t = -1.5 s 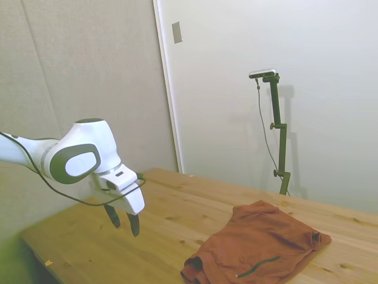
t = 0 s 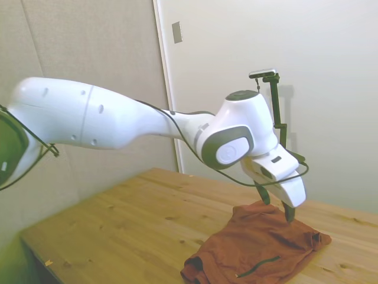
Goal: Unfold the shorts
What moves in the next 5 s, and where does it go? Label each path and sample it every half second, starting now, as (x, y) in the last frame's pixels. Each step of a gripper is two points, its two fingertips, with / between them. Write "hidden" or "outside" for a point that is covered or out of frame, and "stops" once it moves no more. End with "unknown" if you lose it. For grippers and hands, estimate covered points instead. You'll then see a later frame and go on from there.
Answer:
rust-orange shorts: (254, 247) (254, 247) (254, 247) (254, 247) (253, 247) (252, 245) (250, 243) stops
robot gripper: (268, 204)/(290, 222) (288, 218)/(310, 240) (296, 229)/(316, 249) (298, 232)/(312, 248) (302, 238)/(308, 243) (267, 224)/(271, 226) (222, 205)/(226, 207) (178, 186)/(181, 187) (185, 190)/(194, 191) (191, 193)/(207, 195) (217, 232)/(245, 233)

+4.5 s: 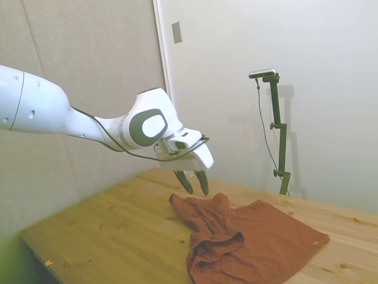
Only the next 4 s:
rust-orange shorts: (249, 243) (249, 243) (249, 243) (249, 243) (249, 242) (245, 242) (233, 242) (221, 243) (210, 245)
robot gripper: (191, 193)/(207, 195) (217, 232)/(245, 233) (226, 238)/(253, 241) (229, 236)/(247, 238) (229, 233)/(238, 235) (204, 222)/(210, 223) (145, 226)/(150, 224) (123, 229)/(132, 227) (102, 233)/(115, 230)

